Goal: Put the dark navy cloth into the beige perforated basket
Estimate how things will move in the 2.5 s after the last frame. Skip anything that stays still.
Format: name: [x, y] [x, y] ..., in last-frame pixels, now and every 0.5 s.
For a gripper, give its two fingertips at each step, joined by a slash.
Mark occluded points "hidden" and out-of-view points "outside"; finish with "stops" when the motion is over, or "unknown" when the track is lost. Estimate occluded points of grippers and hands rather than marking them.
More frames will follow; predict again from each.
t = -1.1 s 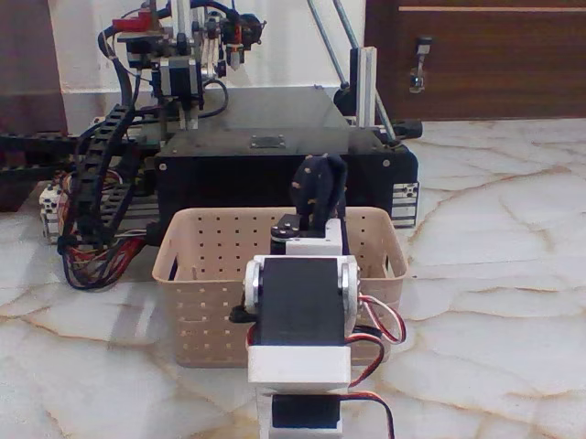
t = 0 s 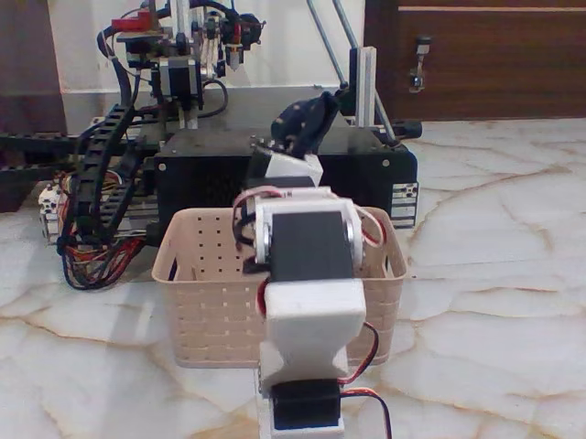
dark navy cloth: [299, 141] [289, 142] [290, 173] [309, 177] [330, 172] [352, 167]
robot gripper: [294, 131]/[311, 138] [290, 126]/[304, 138] [292, 155]/[304, 168] [306, 154]/[318, 167] [323, 144]/[336, 155] [339, 133]/[354, 144]

